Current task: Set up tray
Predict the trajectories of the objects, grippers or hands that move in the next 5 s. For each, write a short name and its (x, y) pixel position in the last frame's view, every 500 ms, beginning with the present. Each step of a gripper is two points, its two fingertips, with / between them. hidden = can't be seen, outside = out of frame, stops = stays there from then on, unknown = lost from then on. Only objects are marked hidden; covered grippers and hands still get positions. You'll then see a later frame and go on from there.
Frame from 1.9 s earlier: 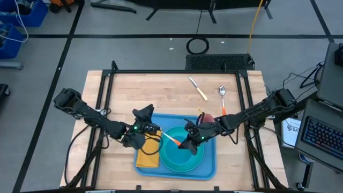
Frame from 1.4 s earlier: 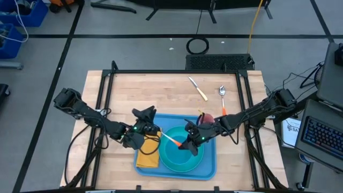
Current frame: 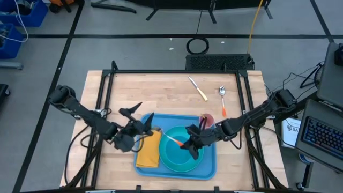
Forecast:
fork with orange handle: (168, 137) (168, 130) (165, 130) (159, 136) (156, 143) (154, 145) (153, 144) (154, 145) (153, 146) (150, 145) (145, 146)
robot's left gripper: (142, 102)/(154, 112) (145, 122)/(153, 136) (146, 145)/(148, 162) (155, 151)/(155, 167) (151, 141)/(154, 152) (155, 142)/(157, 150) (156, 144)/(158, 152) (161, 143)/(162, 150) (161, 149)/(161, 149) (157, 148)/(157, 148) (150, 150)/(150, 150)
robot's right gripper: (180, 147)/(180, 147) (179, 142)/(179, 142) (174, 139)/(174, 139) (166, 142)/(166, 142) (162, 150)/(162, 150) (159, 152)/(159, 152) (158, 150)/(158, 150) (158, 151)/(158, 151) (158, 151)/(158, 151) (159, 154)/(159, 152) (160, 158)/(160, 156)

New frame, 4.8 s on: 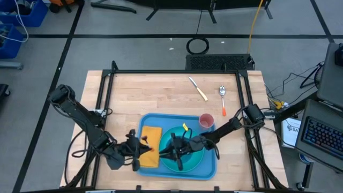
fork with orange handle: (148, 144) (141, 148) (143, 147) (144, 147) (144, 146) (143, 146) (143, 145) (145, 145) stops
robot's left gripper: (152, 148)/(152, 148) (144, 156)/(144, 156) (141, 160)/(141, 160) (143, 158)/(143, 158) (142, 155)/(142, 155) (141, 155)/(141, 155) (140, 154)/(141, 154) (141, 153)/(141, 153) (143, 153)/(143, 154) (147, 148)/(147, 149) (151, 142)/(151, 142)
robot's right gripper: (160, 156)/(159, 153) (162, 163)/(161, 160) stops

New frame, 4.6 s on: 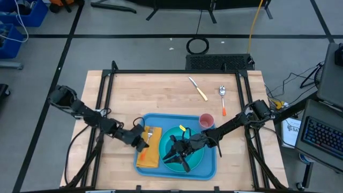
robot's left gripper: (148, 146)/(149, 146) (150, 141)/(151, 142) (149, 140)/(150, 141) (149, 142)/(149, 143) (148, 143)/(148, 143) (148, 146)/(149, 147) (146, 147)/(147, 147) (146, 147)/(147, 148) (143, 151)/(144, 152) (149, 147)/(149, 148) (146, 150)/(147, 151)

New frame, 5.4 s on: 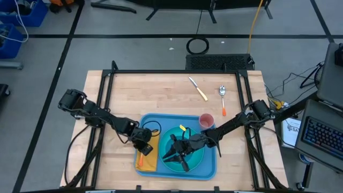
robot's left gripper: (144, 151)/(145, 152) (146, 151)/(147, 152) (154, 141)/(154, 143) (153, 137)/(153, 138) (154, 134)/(153, 136) (153, 126)/(154, 128) (155, 106)/(156, 108) (157, 104)/(158, 106) (157, 107)/(158, 108) (157, 107)/(158, 109) (158, 110)/(158, 111)
robot's right gripper: (163, 161)/(163, 158) (163, 161)/(163, 158) (166, 163)/(165, 160) (174, 147)/(174, 147) (177, 138)/(177, 138) (186, 90)/(186, 89) (198, 61)/(198, 61) (210, 73)/(213, 71) (218, 88)/(223, 87) (221, 97)/(226, 96) (220, 102)/(225, 100)

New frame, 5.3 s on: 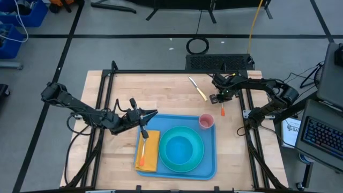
spoon with orange handle: (222, 101) (217, 96) (211, 90) (204, 87) (193, 99) (184, 108) (182, 111) (178, 110) (174, 106) (170, 102) (169, 104)
robot's left gripper: (158, 110)/(158, 111) (158, 110)/(158, 112) (158, 110)/(158, 112) (158, 110)/(158, 111) (164, 112)/(164, 113) (165, 109)/(166, 111) (164, 104)/(167, 110) (163, 103)/(166, 109) (160, 102)/(163, 106) stops
robot's right gripper: (220, 101)/(222, 100) (221, 100)/(221, 100) (215, 91)/(215, 90) (202, 87)/(202, 87) (191, 102)/(191, 102) (181, 111)/(181, 111) (178, 115)/(178, 115) (169, 107)/(169, 107) (167, 102)/(167, 102) (166, 102)/(166, 102) (165, 104)/(165, 104)

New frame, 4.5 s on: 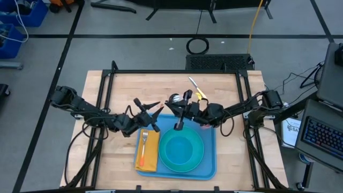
spoon with orange handle: (170, 102) (169, 104) (168, 107) (168, 110) (162, 103) (156, 105) (153, 114) (148, 124) (143, 124) (148, 126) (153, 128)
robot's left gripper: (160, 102)/(164, 106) (161, 102)/(163, 106) (161, 104)/(162, 104) (162, 105)/(162, 105) (159, 103)/(159, 103) (156, 108)/(156, 108) (153, 122)/(153, 122) (148, 131)/(148, 132) (146, 136)/(146, 136) (149, 136)/(149, 137) (155, 139)/(155, 139)
robot's right gripper: (166, 102)/(166, 102) (165, 104)/(165, 104) (164, 106)/(164, 105) (163, 108)/(164, 107) (165, 110)/(167, 106) (175, 111)/(180, 105) (179, 114)/(182, 109) (175, 123)/(177, 118) (169, 121)/(170, 116) (164, 118)/(165, 111) (163, 122)/(163, 114)

